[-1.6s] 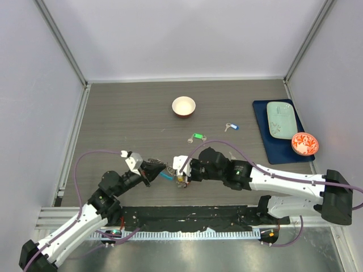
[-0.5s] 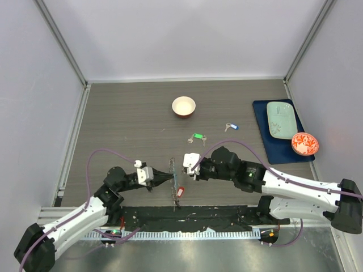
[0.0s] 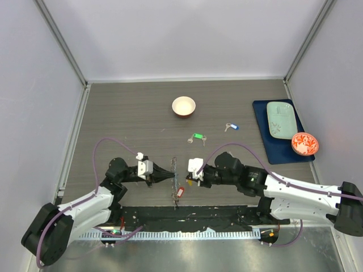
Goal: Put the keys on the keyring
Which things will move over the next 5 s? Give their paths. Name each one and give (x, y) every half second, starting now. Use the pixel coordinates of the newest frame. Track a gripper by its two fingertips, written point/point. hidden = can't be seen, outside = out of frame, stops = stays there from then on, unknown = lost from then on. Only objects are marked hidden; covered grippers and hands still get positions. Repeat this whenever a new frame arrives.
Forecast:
key with yellow tag: (189, 182) (186, 181) (183, 180) stops

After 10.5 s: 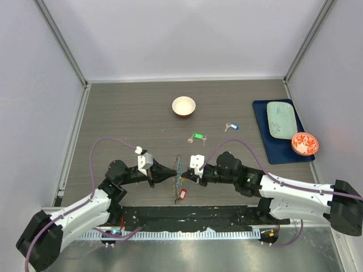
large keyring with blue grip: (178, 177) (174, 180) (178, 173) (179, 178) (180, 180) (180, 180) (179, 180) (175, 181) (173, 184) (182, 174) (182, 174)
key with red tag: (183, 194) (183, 192) (189, 187) (188, 187) (188, 188) (188, 188) (187, 189) (181, 195) (171, 203) (186, 194) (188, 197)
key with black tag: hidden (179, 204) (184, 194) (181, 197) (180, 200) (180, 200) (180, 201) (179, 204) (167, 206) (176, 195) (176, 195)
robot's left gripper: (176, 171)/(176, 171) (173, 166)/(174, 167) (162, 155)/(167, 166) (172, 168)/(175, 176) (177, 170)/(177, 177) (179, 170)/(179, 173) (177, 168)/(177, 168) (172, 160)/(172, 160) (168, 159)/(171, 167) (174, 166)/(176, 175) (177, 167)/(178, 174)
robot's right gripper: (182, 175)/(182, 175) (176, 175)/(176, 175) (177, 163)/(177, 163) (181, 169)/(181, 169) (181, 170)/(181, 170) (181, 171)/(181, 171) (181, 169)/(181, 169) (183, 177)/(183, 177) (181, 172)/(181, 172) (180, 168)/(180, 168) (181, 169)/(181, 169)

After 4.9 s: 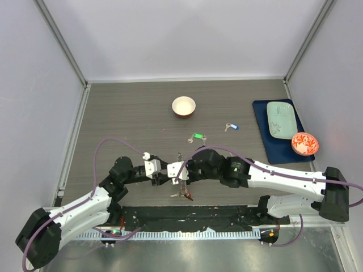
key with red tag: (188, 197) (187, 196) (184, 196) (182, 196) (179, 192) (182, 190) (181, 188) (181, 184) (178, 186) stops
robot's left gripper: (176, 166)/(177, 175) (179, 170)/(179, 173) (179, 171)/(179, 171) (176, 167)/(176, 167) (175, 163)/(175, 163) (167, 154)/(171, 160) (171, 160)/(174, 168) (178, 163)/(179, 172) (179, 164)/(180, 175) (179, 164)/(180, 175) (179, 162)/(179, 172)

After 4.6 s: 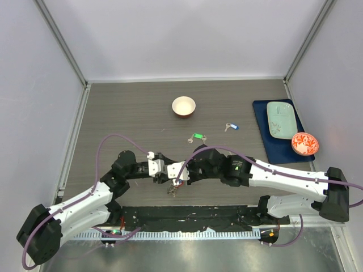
key with red tag: (178, 186) (178, 186) (178, 186) hidden hidden hidden hidden (169, 192) (169, 188) (170, 184) hidden
robot's left gripper: (178, 163)/(180, 174) (180, 162)/(180, 172) (181, 170)/(181, 174) (180, 171)/(180, 171) (179, 169)/(179, 169) (177, 165)/(177, 165) (175, 162)/(175, 162) (173, 160)/(173, 161) (165, 153)/(170, 162) (171, 159)/(174, 170) (178, 164)/(179, 171)
robot's right gripper: (182, 169)/(182, 169) (181, 170)/(181, 170) (181, 170)/(181, 170) (182, 169)/(182, 169) (184, 168)/(184, 168) (184, 167)/(184, 167) (179, 166)/(179, 166) (178, 164)/(178, 164) (176, 161)/(176, 161) (180, 166)/(180, 166) (180, 168)/(180, 168)

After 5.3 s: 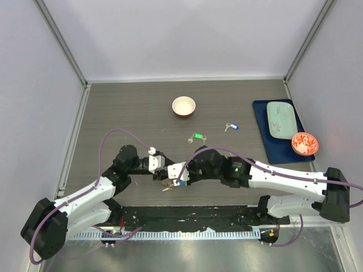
large keyring with blue grip: (180, 175) (180, 174) (184, 175) (185, 176) (184, 176) (184, 176) (183, 173) (179, 171) (164, 169) (147, 166) (139, 165)
key with red tag: hidden hidden (172, 186) (177, 189) (177, 188) (176, 188) (177, 186) (176, 178) (168, 179) (159, 180) (154, 180)
key with black tag: (167, 189) (165, 184) (167, 190) (173, 192) (173, 192) (175, 193) (175, 193) (174, 192) (170, 182) (165, 172) (163, 167)
robot's left gripper: (180, 166)/(180, 173) (179, 170)/(179, 173) (179, 170)/(179, 171) (179, 165)/(180, 173) (182, 168)/(182, 172) (181, 169)/(181, 170) (181, 165)/(181, 165) (179, 161)/(179, 161) (169, 151)/(169, 151) (148, 144)/(149, 144) (127, 133)/(145, 129)
robot's right gripper: (180, 169)/(180, 169) (182, 169)/(182, 169) (184, 169)/(184, 169) (184, 169)/(184, 169) (183, 170)/(183, 170) (186, 169)/(186, 169) (187, 170)/(187, 170) (183, 167)/(183, 167) (178, 170)/(181, 160) (184, 158)/(198, 144) (203, 145)/(222, 141)

